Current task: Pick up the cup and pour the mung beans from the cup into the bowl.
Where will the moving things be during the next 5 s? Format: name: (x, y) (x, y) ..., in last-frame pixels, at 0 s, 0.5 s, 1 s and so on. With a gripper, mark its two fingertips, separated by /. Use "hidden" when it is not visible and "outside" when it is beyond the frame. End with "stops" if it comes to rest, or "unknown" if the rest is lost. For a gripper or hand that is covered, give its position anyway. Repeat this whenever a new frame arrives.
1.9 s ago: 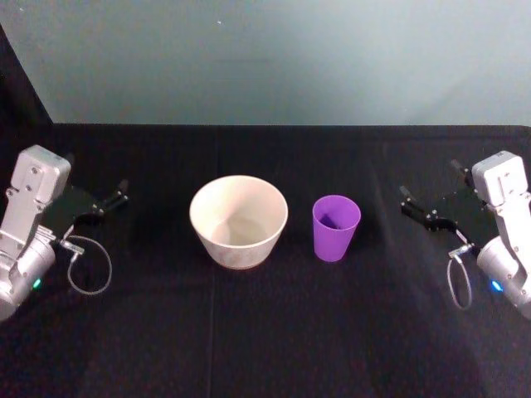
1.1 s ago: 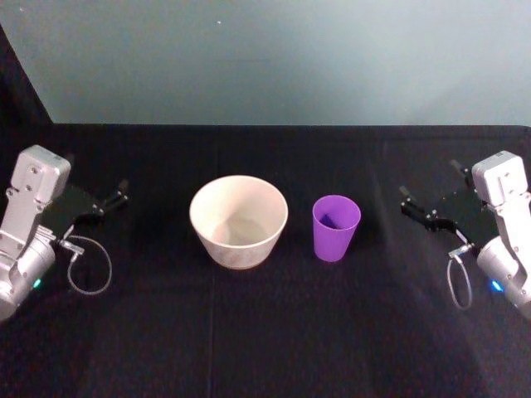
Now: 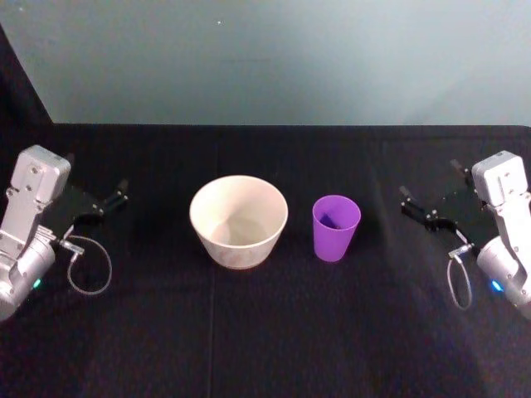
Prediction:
purple plastic cup: (335, 227) (335, 227) (335, 227) (335, 227) (332, 225) (332, 220) (341, 200) (348, 182) (352, 174) stops
robot's right gripper: (404, 193)/(451, 167) (394, 230)/(438, 199) (351, 257)/(392, 225) (317, 237)/(357, 209) (301, 230)/(341, 205) (304, 226)/(338, 205) (310, 218)/(341, 200) (322, 173)/(358, 154) stops

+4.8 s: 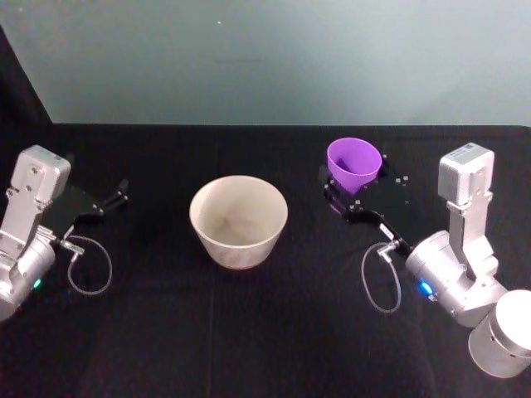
purple plastic cup: (351, 174) (351, 174) (351, 174) (351, 174) (351, 174) (351, 174) (351, 174) (341, 175) (324, 176) (306, 176) (297, 175)
robot's right gripper: (323, 173)/(358, 154) (322, 173)/(358, 154) (322, 173)/(358, 154) (322, 173)/(358, 155) (322, 173)/(358, 154) (322, 173)/(358, 155) (322, 173)/(358, 154) (319, 177)/(354, 156) (300, 186)/(331, 156) (285, 192)/(308, 154) (280, 190)/(292, 151)

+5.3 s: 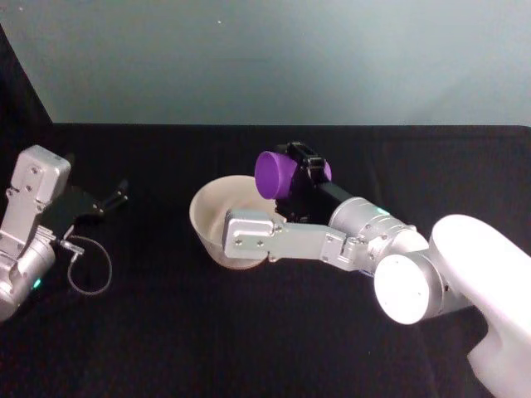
purple plastic cup: (291, 174) (280, 176) (276, 178) (273, 178) stops
green mung beans: hidden hidden hidden (256, 194) (251, 201) (246, 212) (243, 221) (241, 224) stops
robot's right gripper: (274, 190)/(280, 151) (265, 191)/(264, 153) (266, 193)/(259, 156) (263, 192)/(253, 157) stops

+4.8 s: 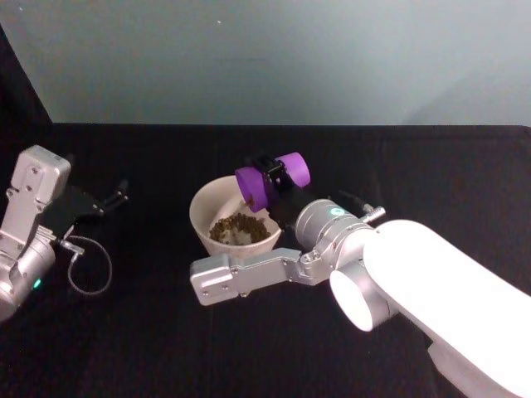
purple plastic cup: (271, 181) (271, 180) (271, 180) (270, 180) (268, 180) (263, 180) (267, 172) (296, 159) (328, 158) (343, 183) (338, 199)
robot's right gripper: (264, 196)/(252, 161) (265, 195)/(252, 161) (265, 194)/(251, 160) (264, 193)/(249, 160) (265, 194)/(246, 163) (265, 193)/(239, 168) (261, 189)/(233, 165) (286, 166)/(294, 126) (311, 166)/(342, 138) (320, 185)/(353, 165) (313, 199)/(344, 181)

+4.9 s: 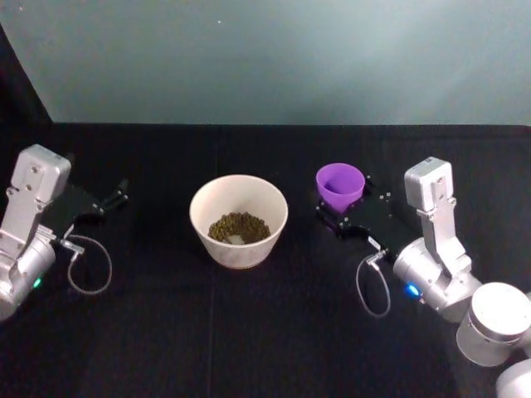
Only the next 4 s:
purple plastic cup: (339, 197) (335, 203) (332, 209) stops
robot's right gripper: (314, 198)/(344, 179) (310, 203)/(340, 186) (304, 207)/(341, 186) (305, 191)/(347, 168) (329, 149)/(376, 125) (383, 173)/(431, 157) (383, 192)/(430, 178) stops

